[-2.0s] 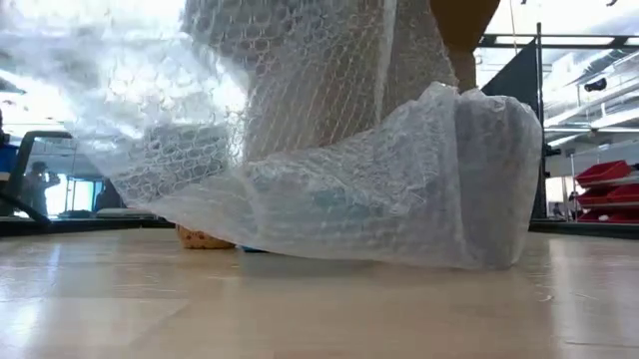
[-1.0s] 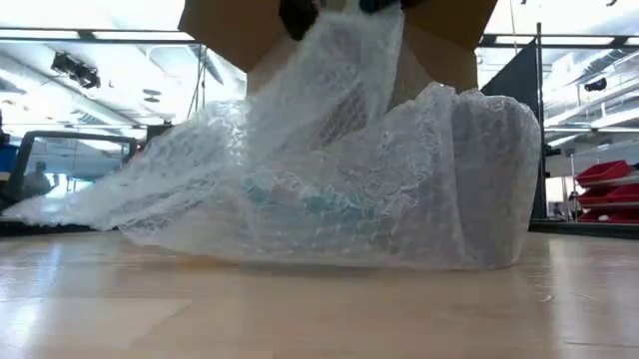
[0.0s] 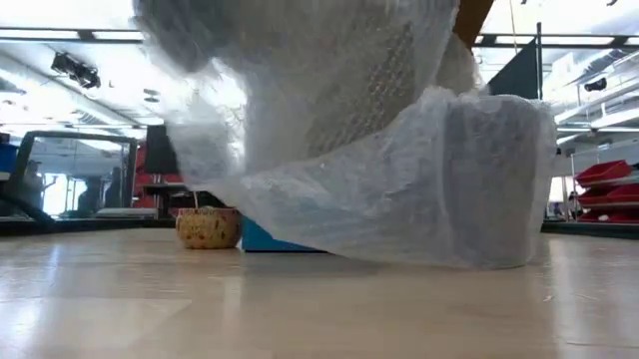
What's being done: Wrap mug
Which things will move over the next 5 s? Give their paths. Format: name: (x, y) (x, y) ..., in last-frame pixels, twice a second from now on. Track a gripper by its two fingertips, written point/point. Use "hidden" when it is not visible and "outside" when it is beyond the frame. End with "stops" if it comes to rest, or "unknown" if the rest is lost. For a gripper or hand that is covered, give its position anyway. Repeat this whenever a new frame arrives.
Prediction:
dark mug: (484, 182) (485, 182) (486, 182) (486, 182) (493, 182) (501, 181) stops
clear bubble wrap sheet: (364, 130) (368, 131) (372, 132) (377, 134) (411, 137) (459, 143) (464, 157) (467, 163) (471, 163) (476, 163) (478, 162)
left gripper: (235, 30)/(195, 66) (218, 25)/(183, 55) (210, 35)/(185, 56) (241, 69)/(232, 80) (261, 60)/(254, 71) outside (434, 0)/(425, 8) (452, 2)/(441, 14) (489, 19)/(476, 35) (532, 43)/(518, 63) (548, 61)/(533, 81)
right gripper: outside outside (437, 14)/(457, 14) (440, 13)/(460, 13) (444, 12)/(464, 12) outside (479, 112)/(509, 112) (480, 93)/(509, 96) (506, 78)/(532, 82) (547, 74)/(571, 76) (558, 69)/(581, 69)

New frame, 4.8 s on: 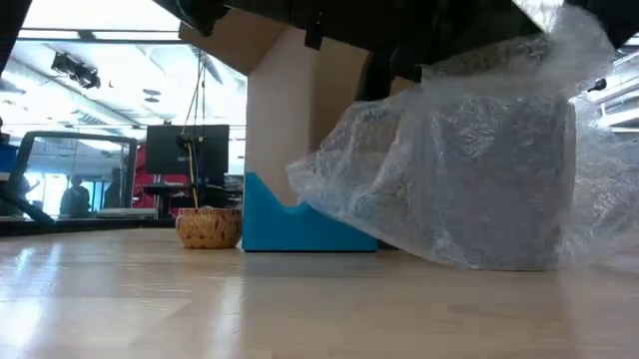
dark mug: (501, 182) (497, 179) (481, 179) (470, 178) (466, 178) (455, 178) (424, 178) (424, 178) (423, 178) (432, 178) (475, 175)
clear bubble wrap sheet: (479, 164) (477, 161) (464, 159) (457, 159) (459, 160) (458, 160) (451, 160) (451, 159) (450, 164) (457, 168) (505, 169)
left gripper: (557, 58)/(543, 80) (533, 65)/(517, 84) (488, 74)/(471, 91) (460, 80)/(442, 96) (458, 81)/(439, 97) (438, 73)/(421, 90) (402, 58)/(386, 78) (413, 35)/(397, 53) outside outside (347, 66)/(333, 80)
right gripper: (571, 72)/(594, 72) (539, 65)/(562, 65) (518, 85)/(541, 85) (494, 91)/(519, 91) (471, 76)/(497, 76) (456, 71)/(480, 71) (431, 75)/(452, 75) (432, 37)/(454, 37) (446, 61)/(470, 61) (468, 104)/(493, 104) (485, 95)/(507, 94)

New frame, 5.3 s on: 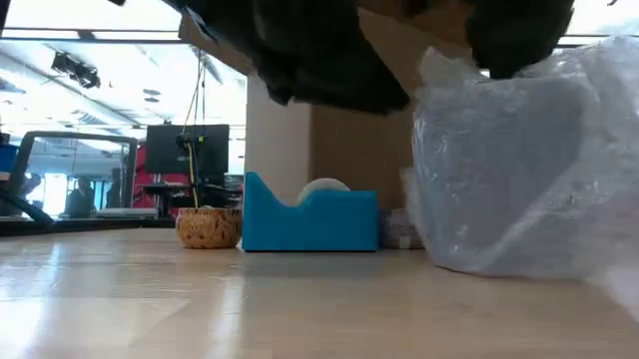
dark mug: (506, 174) (506, 174) (506, 174) (517, 173) (525, 173) (526, 173) (530, 170) (532, 170) (539, 169) (565, 166) (569, 165)
clear bubble wrap sheet: (545, 171) (544, 170) (540, 167) (542, 166) (548, 169) (549, 170) (544, 168) (543, 168) (546, 167) (556, 164) (558, 163)
left gripper: (409, 100)/(389, 114) (318, 14)/(310, 28) (321, 21)/(311, 40) (356, 48)/(336, 83) (355, 50)/(335, 85) (354, 51)/(334, 86) (358, 52)/(338, 87) (368, 93)/(345, 120) (374, 128)/(351, 147) stops
right gripper: (494, 85)/(513, 83) (460, 72)/(482, 70) (478, 93)/(509, 93) (456, 32)/(477, 28) (480, 92)/(509, 91) (505, 89)/(528, 89) (501, 106)/(534, 106) (487, 104)/(520, 104) (481, 97)/(512, 97) (512, 103)/(546, 103) (519, 83)/(549, 83)

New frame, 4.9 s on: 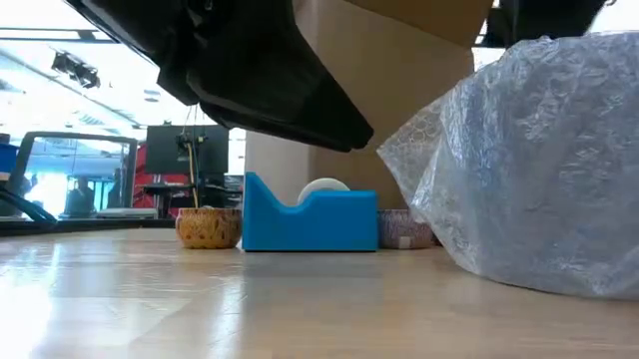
dark mug: (569, 166) (571, 165) (571, 162) (575, 160) (582, 160) (589, 160) (596, 162) stops
left gripper: (372, 133)/(348, 151) (373, 135)/(348, 152) (373, 136)/(348, 153) (372, 138)/(347, 154) (369, 141)/(345, 156) (366, 145)/(342, 159) (369, 140)/(345, 155) (365, 124)/(342, 142) (367, 120)/(344, 139) (403, 75)/(377, 111) (450, 6)/(419, 68)
right gripper: (524, 82)/(552, 82) (500, 86)/(536, 86) (490, 92)/(529, 92) (498, 91)/(536, 91) (514, 84)/(550, 84) (529, 77)/(564, 77) (518, 68)/(553, 68) (517, 39)/(546, 37) (518, 8)/(541, 6) outside outside

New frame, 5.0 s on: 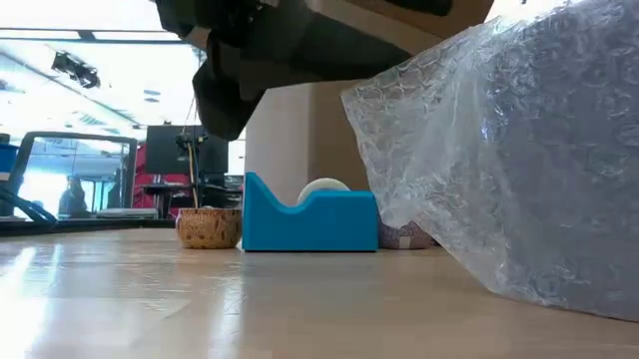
dark mug: (599, 163) (599, 163) (599, 163) (599, 163) (599, 163) (599, 163) (594, 162) (614, 160) (637, 160) hidden hidden
clear bubble wrap sheet: (557, 157) (557, 157) (557, 157) (557, 157) (557, 157) (557, 157) (559, 157) (574, 155) (584, 148) (601, 148) (604, 147)
left gripper: (450, 6)/(419, 68) (450, 3)/(417, 58) (449, 0)/(415, 48) (454, 7)/(419, 55) (458, 17)/(421, 63) (449, 0)/(412, 39) (446, 0)/(408, 41) (444, 0)/(404, 52) (460, 41)/(420, 94) (459, 39)/(416, 90) (458, 41)/(415, 91)
right gripper: outside outside outside outside outside outside (486, 34)/(534, 35) (539, 35)/(579, 35) outside outside outside

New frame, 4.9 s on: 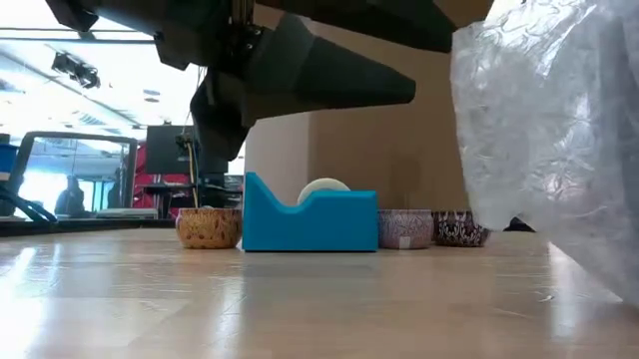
clear bubble wrap sheet: (602, 148) (612, 147) (624, 135) (627, 146) (629, 158) (633, 155) hidden (634, 165) (635, 157) (635, 145) (636, 144)

